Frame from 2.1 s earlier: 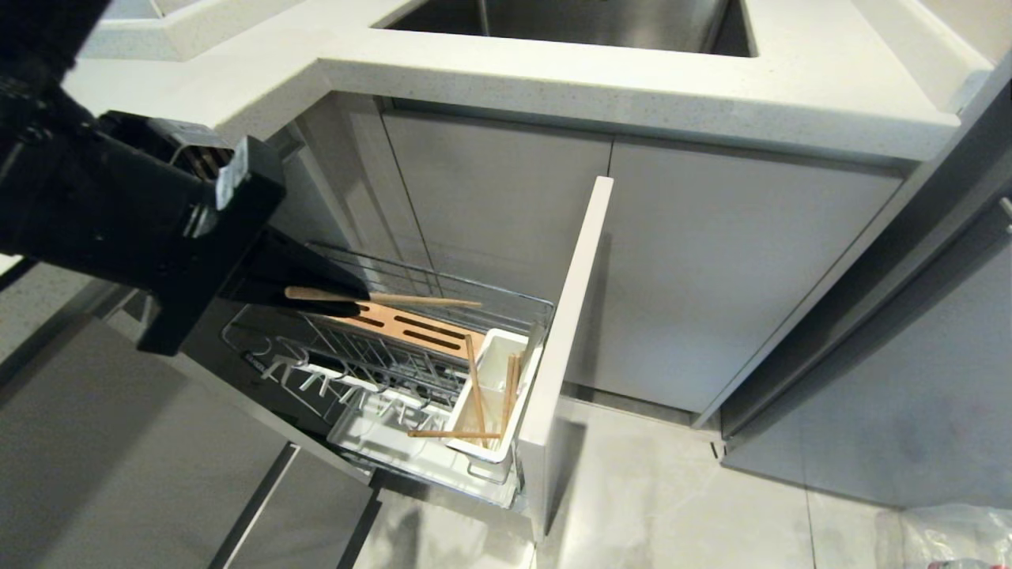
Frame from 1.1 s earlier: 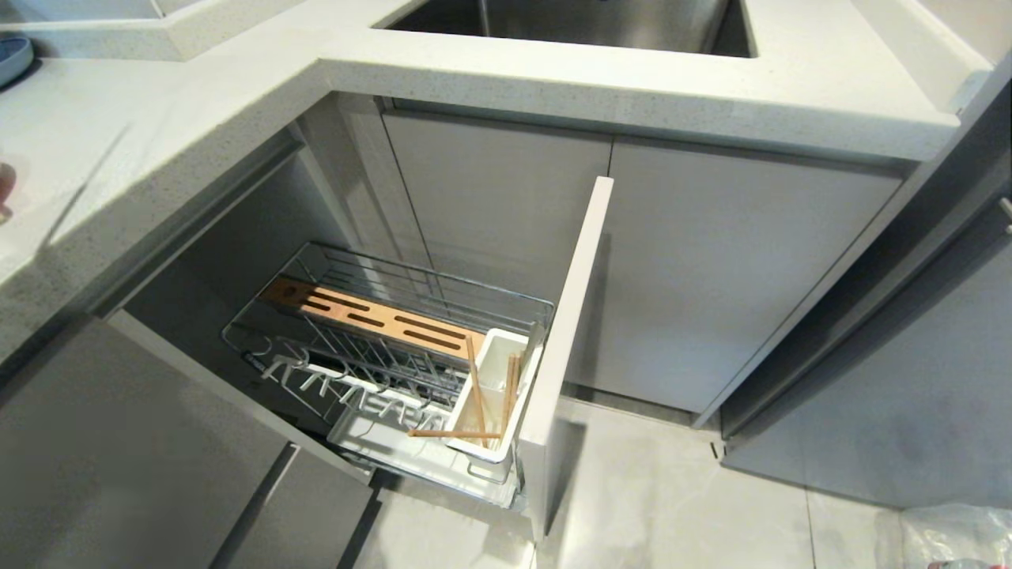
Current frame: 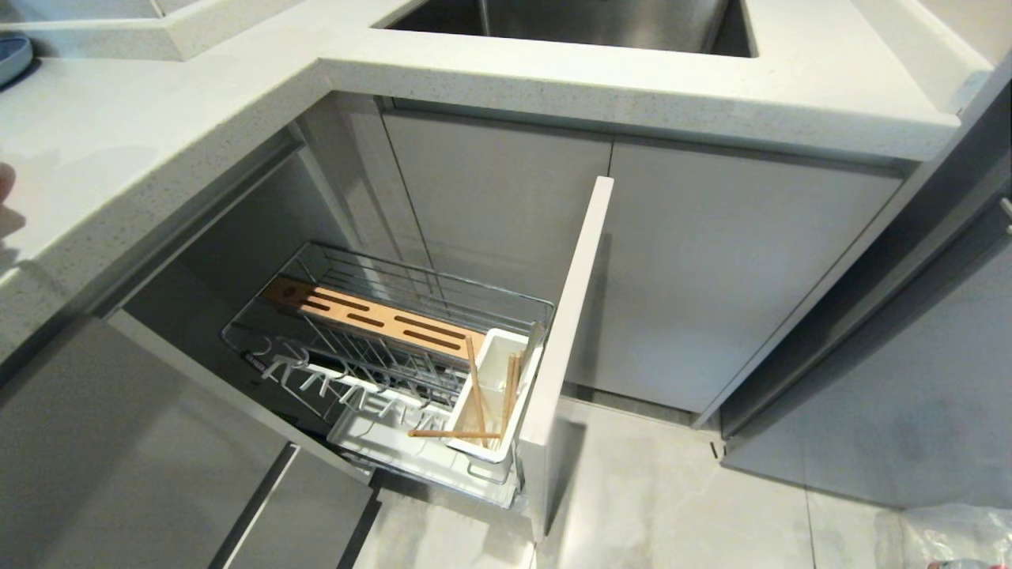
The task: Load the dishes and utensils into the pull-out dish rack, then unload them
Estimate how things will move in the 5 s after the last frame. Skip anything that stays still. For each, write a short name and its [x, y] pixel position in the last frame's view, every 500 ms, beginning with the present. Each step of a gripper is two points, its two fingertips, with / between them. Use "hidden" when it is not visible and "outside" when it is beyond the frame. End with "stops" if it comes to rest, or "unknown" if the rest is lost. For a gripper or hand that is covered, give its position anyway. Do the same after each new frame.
robot's left gripper: outside outside outside outside outside outside outside [208, 194]/[209, 192] [344, 415]/[346, 414] [368, 451]/[429, 445] [385, 461]/[462, 444]

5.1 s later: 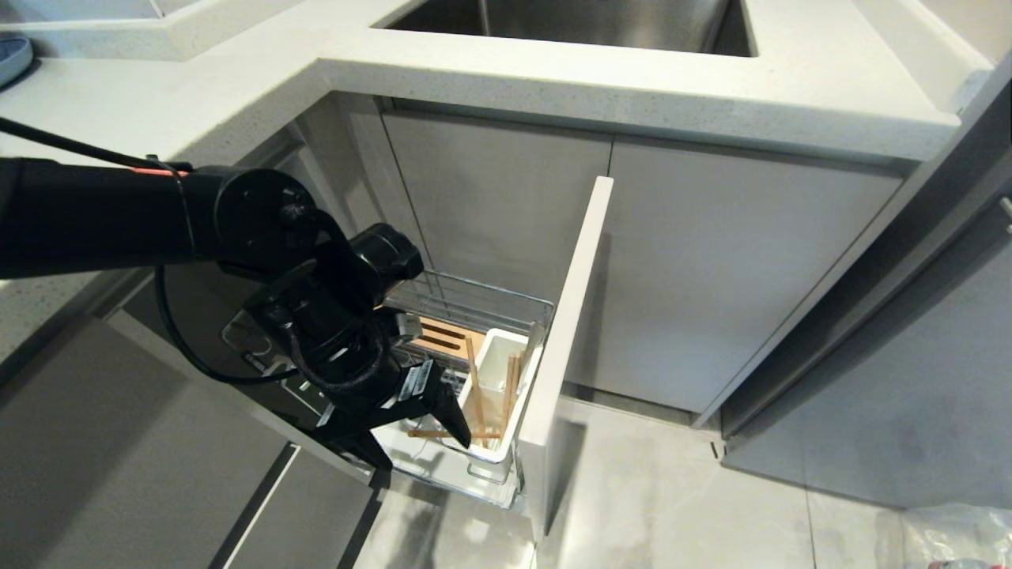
wooden chopstick: [455, 435] [455, 435] [449, 437] [443, 440] [439, 440] [442, 431] [434, 418] [411, 397] [378, 364] [276, 248] [187, 149]
robot's left gripper: [386, 462]/[464, 443] [386, 463]/[466, 437] [387, 464]/[463, 439] [424, 454]/[428, 452] [424, 452]/[426, 451] [434, 444]/[436, 443] [435, 429]/[438, 428] [418, 405]/[420, 403] [380, 389]/[383, 387] [326, 347]/[329, 345] [78, 139]/[78, 133]

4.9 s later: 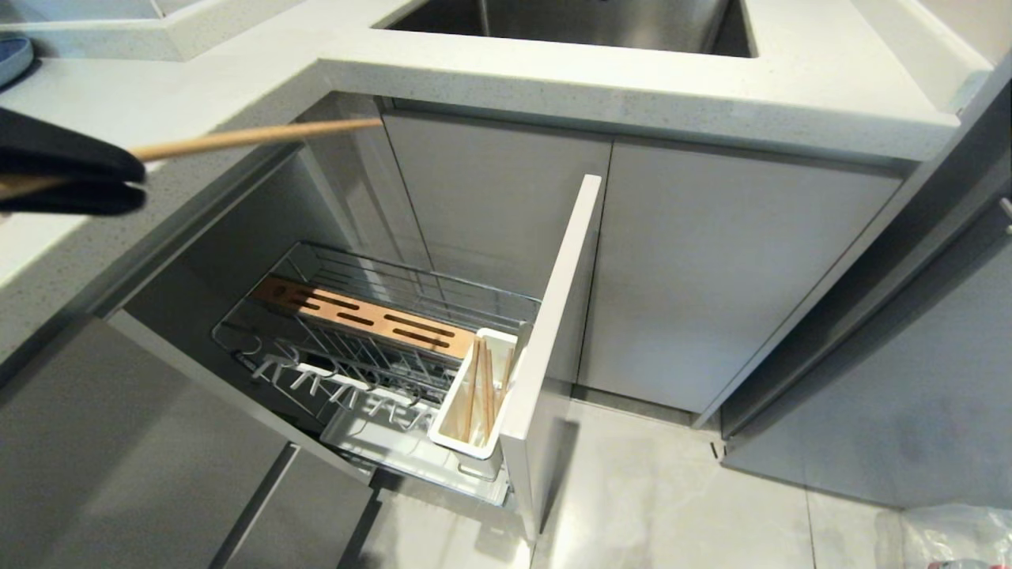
robot's left gripper: [134, 183]/[134, 179] outside outside outside outside outside outside outside outside outside outside

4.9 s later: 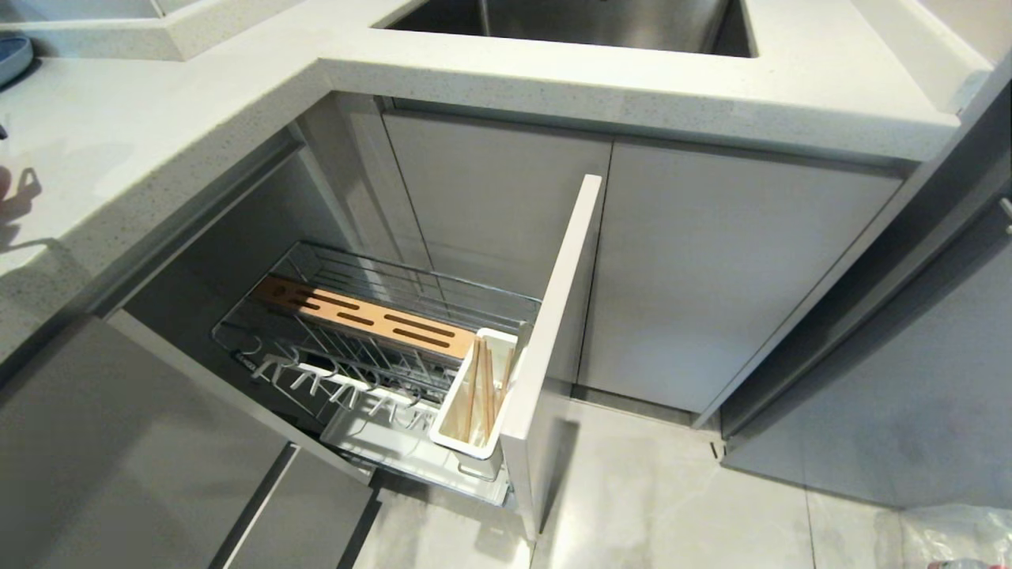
robot's left gripper: outside outside outside outside outside [127, 243]/[127, 242] [327, 448]/[328, 447] [416, 405]/[418, 404] [514, 356]/[516, 355] [531, 370]/[533, 370] [560, 374]/[562, 374]

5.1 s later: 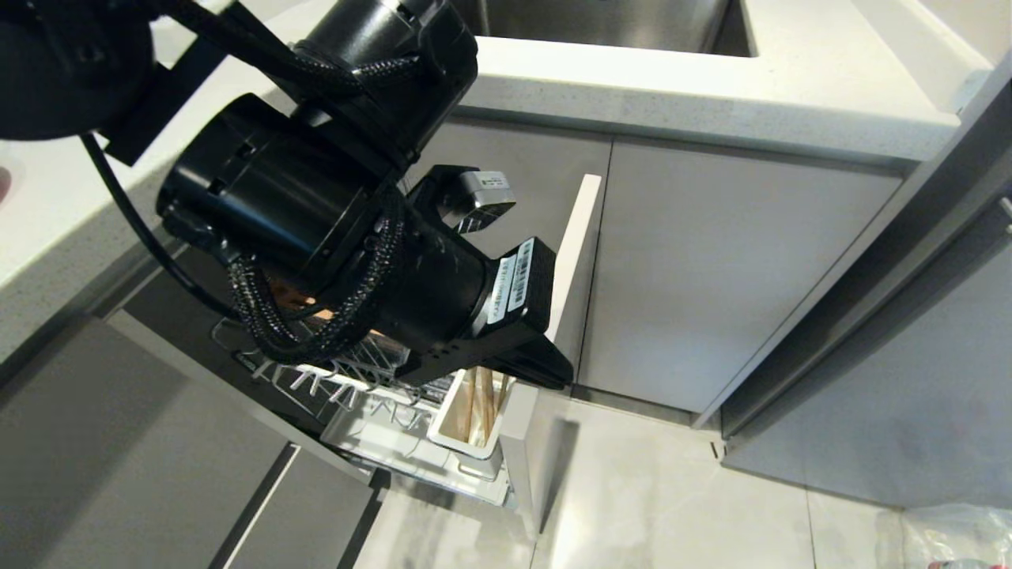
pull-out dish rack drawer: [422, 367] [422, 367] [412, 364] [384, 354] [345, 340] [312, 326] [281, 311] [263, 303] stops
robot's left gripper: [564, 375]/[566, 375] [582, 399]/[584, 398] [558, 385]/[559, 385] [511, 349]/[513, 349] [423, 303]/[425, 303] [299, 264]/[301, 264] [257, 257]/[259, 257] [236, 211]/[238, 212] outside outside outside

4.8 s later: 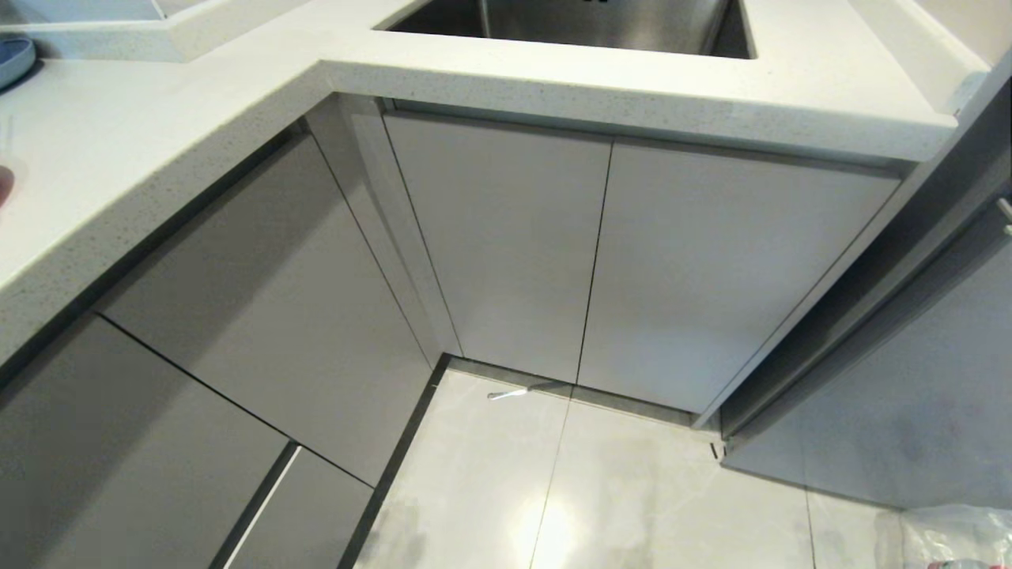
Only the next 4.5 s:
wooden chopstick: hidden hidden hidden hidden hidden hidden [126, 240] [168, 259] [185, 269] [185, 269]
wooden chopstick: hidden hidden hidden hidden hidden hidden [175, 223] [213, 246] [228, 258] [228, 258]
pull-out dish rack drawer: [263, 303] [263, 303] [264, 305] [267, 308] [294, 334] [321, 360] [347, 385] [362, 406] [368, 417] [368, 417]

